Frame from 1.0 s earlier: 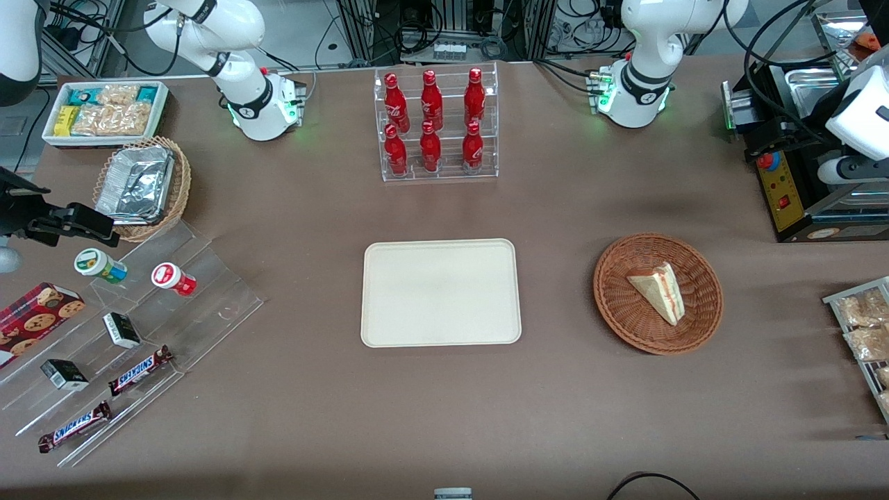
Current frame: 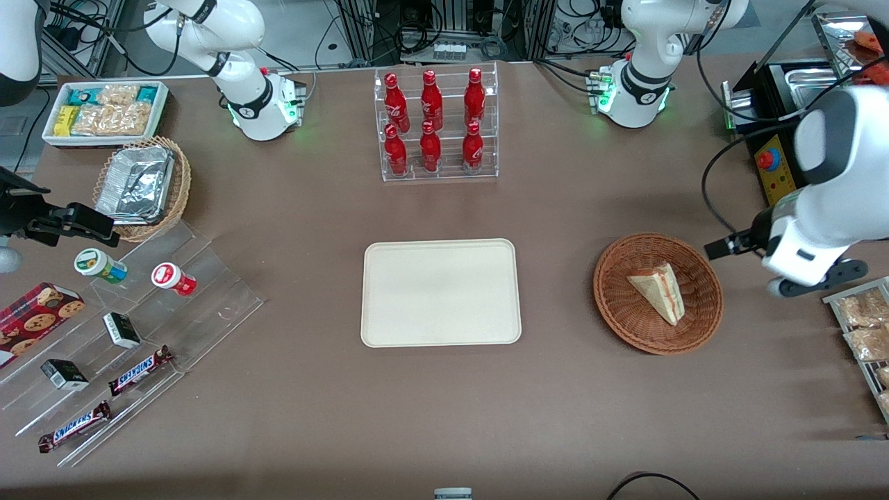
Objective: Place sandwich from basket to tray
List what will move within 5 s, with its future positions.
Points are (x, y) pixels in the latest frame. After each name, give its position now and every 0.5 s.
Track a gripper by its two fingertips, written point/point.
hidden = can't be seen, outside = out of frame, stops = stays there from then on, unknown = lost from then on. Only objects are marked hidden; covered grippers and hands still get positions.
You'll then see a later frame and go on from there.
triangular sandwich: (660, 290) (660, 290) (660, 290) (660, 290) (661, 294) (657, 282) (619, 256) (550, 253) (490, 266) (449, 276) (446, 282)
gripper: (710, 253)/(756, 238) (655, 283)/(691, 261) (646, 286)/(676, 265) (649, 282)/(679, 262) (658, 283)/(668, 275) (667, 273)/(671, 270) (626, 231)/(632, 228) (533, 220)/(539, 219) (458, 236)/(464, 235) (448, 255)/(453, 255) (445, 264)/(449, 264)

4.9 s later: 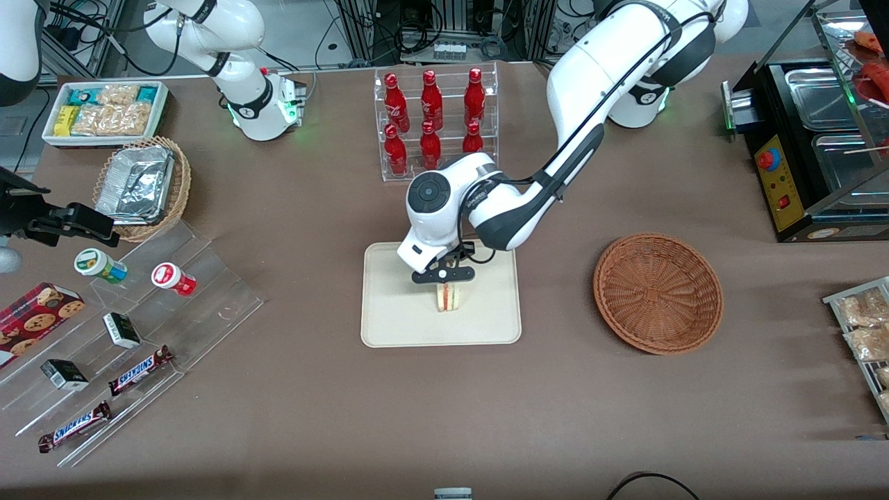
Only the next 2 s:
gripper: (445, 264)/(450, 263) (437, 265)/(463, 262) (481, 257)/(524, 239) (583, 236)/(632, 212) (704, 206)/(763, 193)

